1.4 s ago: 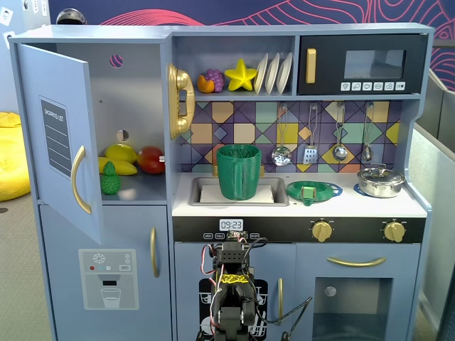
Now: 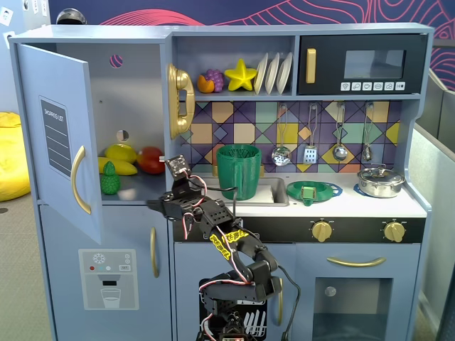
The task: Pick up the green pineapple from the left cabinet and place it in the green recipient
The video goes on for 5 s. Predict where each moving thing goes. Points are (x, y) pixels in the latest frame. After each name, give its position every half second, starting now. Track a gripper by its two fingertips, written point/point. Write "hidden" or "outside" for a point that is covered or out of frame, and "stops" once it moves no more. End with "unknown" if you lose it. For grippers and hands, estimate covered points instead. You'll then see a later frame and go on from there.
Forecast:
green toy pineapple: (109, 179) (109, 179) (109, 179) (109, 179) (109, 179) (109, 179) (111, 176) (113, 169) (116, 162) hidden hidden
gripper: (159, 185)/(150, 189) (144, 168)/(122, 174) (131, 165)/(109, 173) (133, 169)/(111, 176) (129, 167)/(106, 174) (121, 164)/(99, 170) (117, 165)/(95, 171) (114, 166)/(107, 168) (114, 148)/(107, 152) (195, 138)/(188, 140) (231, 121)/(224, 122)

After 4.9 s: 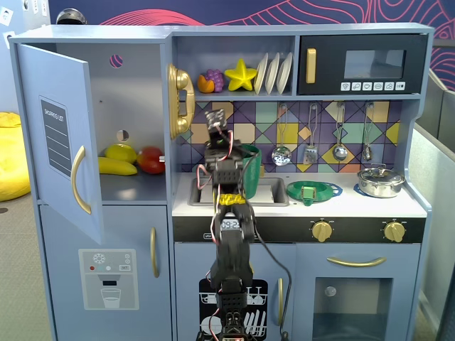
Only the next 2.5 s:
gripper: (227, 124)/(220, 126) (242, 118)/(232, 120) (245, 121)/(227, 123) (252, 204)/(235, 204) (246, 288)/(236, 287) (239, 301)/(231, 300)

